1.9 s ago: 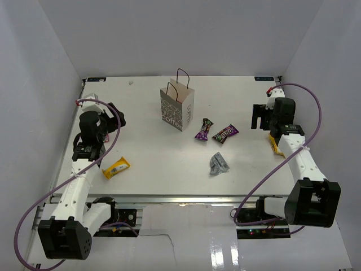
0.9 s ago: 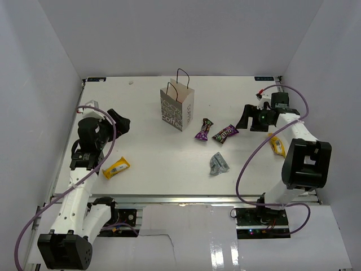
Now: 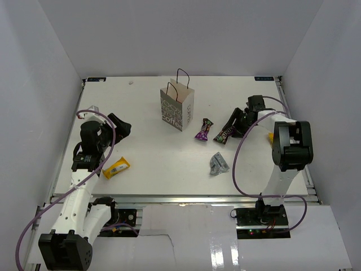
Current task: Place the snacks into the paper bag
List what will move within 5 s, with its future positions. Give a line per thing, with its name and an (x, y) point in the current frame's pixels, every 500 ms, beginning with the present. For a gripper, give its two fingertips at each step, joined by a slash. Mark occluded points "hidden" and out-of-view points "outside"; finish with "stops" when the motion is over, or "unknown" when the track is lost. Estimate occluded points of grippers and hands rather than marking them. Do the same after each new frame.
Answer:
brown and purple M&M's packet: (225, 134) (228, 129) (220, 113) (190, 85) (178, 78) hidden hidden hidden hidden hidden hidden
yellow snack bar: (116, 168) (116, 168) (116, 168) (116, 168) (116, 168) (116, 168) (116, 168) (117, 166) (121, 146) (142, 99) (166, 62)
robot's left gripper: (115, 133)/(129, 125) (115, 133)/(130, 125) (118, 134)/(132, 126) (120, 135)/(133, 127) (121, 139)/(133, 129) (114, 158)/(119, 142) (116, 181)/(116, 163) (112, 173)/(112, 160) (115, 148)/(116, 144) (151, 83)/(153, 81) (167, 55)/(169, 54)
robot's right gripper: (224, 129)/(233, 136) (229, 127)/(231, 128) (219, 107)/(219, 107) (186, 79)/(186, 78) (174, 76)/(176, 74) (185, 79)/(195, 67) (217, 105)/(227, 95) (219, 130)/(226, 120) stops

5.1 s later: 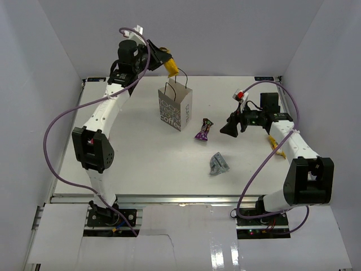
yellow snack bar: (169, 63) (172, 80) (171, 88) hidden hidden hidden hidden hidden hidden hidden hidden
purple candy packet: (204, 130) (204, 130) (204, 130) (204, 130) (205, 129) (207, 129) (205, 111) (185, 87) (175, 82) hidden hidden
robot's left gripper: (168, 56)/(170, 55) (171, 75)/(174, 74) (168, 78)/(177, 75) (154, 65)/(169, 66) (122, 114)/(139, 110) (118, 131)/(133, 124) (119, 134)/(134, 127) (119, 135)/(135, 127) (120, 136)/(135, 128) (121, 137)/(137, 130) (112, 134)/(127, 126)
robot's right gripper: (220, 130)/(227, 120) (220, 131)/(227, 122) (213, 132)/(220, 125) (203, 128)/(215, 130) (204, 126)/(214, 128) (207, 126)/(209, 126) (200, 104)/(201, 103) (179, 79)/(180, 77) (172, 71)/(173, 70) (172, 76)/(179, 70) (208, 96)/(216, 83)

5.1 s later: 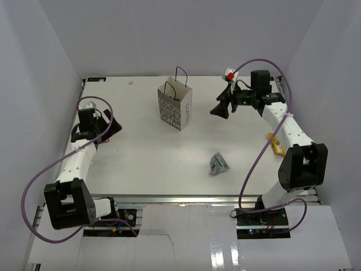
pink-red snack packet: (99, 134) (99, 134) (99, 133) (101, 131) (106, 132) (115, 124) (147, 74) (173, 64) (175, 77) (179, 92) (179, 97)
robot's left gripper: (106, 135)/(120, 126) (92, 134)/(106, 125) (90, 127)/(104, 122) (95, 127)/(107, 125) (105, 127)/(105, 127) (120, 119)/(120, 119) (156, 68)/(156, 68) (179, 52)/(179, 52) (179, 69)/(179, 69) (176, 73)/(181, 71) (163, 60)/(172, 60)
robot's right gripper: (210, 112)/(216, 99) (215, 140)/(219, 128) (214, 142)/(218, 130) (213, 143)/(218, 132) (213, 143)/(217, 133) (213, 143)/(217, 133) (213, 141)/(217, 131) (214, 142)/(218, 130) (214, 142)/(218, 130) (215, 146)/(218, 134) (224, 174)/(213, 158)

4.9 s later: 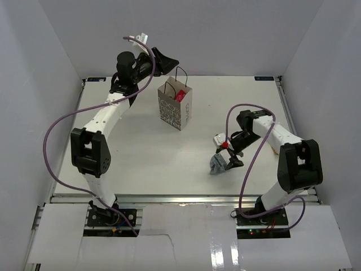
silver-grey snack packet: (219, 164) (217, 165) (216, 165) (200, 122) (180, 82) (176, 86) hidden hidden hidden hidden hidden
yellow snack bar: (276, 145) (276, 145) (276, 145) hidden hidden hidden hidden (276, 145) (276, 145) (278, 146) (265, 145)
robot's left gripper: (171, 62)/(178, 62) (123, 97)/(140, 96) (124, 128)/(139, 125) (126, 132)/(141, 129) (126, 132)/(141, 129) (126, 134)/(141, 130) (128, 134)/(142, 131) (130, 137)/(144, 133) (135, 137)/(149, 134) stops
robot's right gripper: (225, 170)/(216, 154) (219, 171)/(208, 159) (214, 165)/(212, 163) (199, 107)/(199, 104) (180, 72)/(182, 70) (180, 81)/(184, 77) (176, 84)/(191, 71) (233, 123)/(249, 115) (266, 148)/(284, 144) (273, 142)/(283, 142) (261, 140)/(263, 140)

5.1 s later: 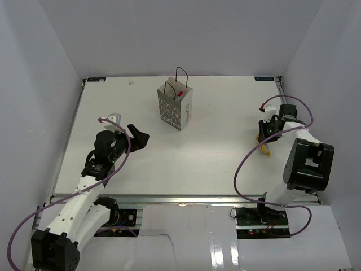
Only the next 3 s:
yellow snack bar: (263, 145) (225, 112) (189, 79) (175, 75) hidden hidden hidden
robot's left gripper: (135, 138)/(149, 135) (136, 136)/(150, 134) (133, 137)/(147, 134) (132, 138)/(146, 135) (132, 137)/(146, 135) (131, 132)/(146, 131) (132, 125)/(147, 124)
robot's right gripper: (259, 140)/(261, 140) (219, 110)/(219, 109) (183, 75)/(183, 73) (169, 71)/(170, 69) (170, 82)/(175, 73) (221, 95)/(234, 86) (242, 123)/(259, 117)

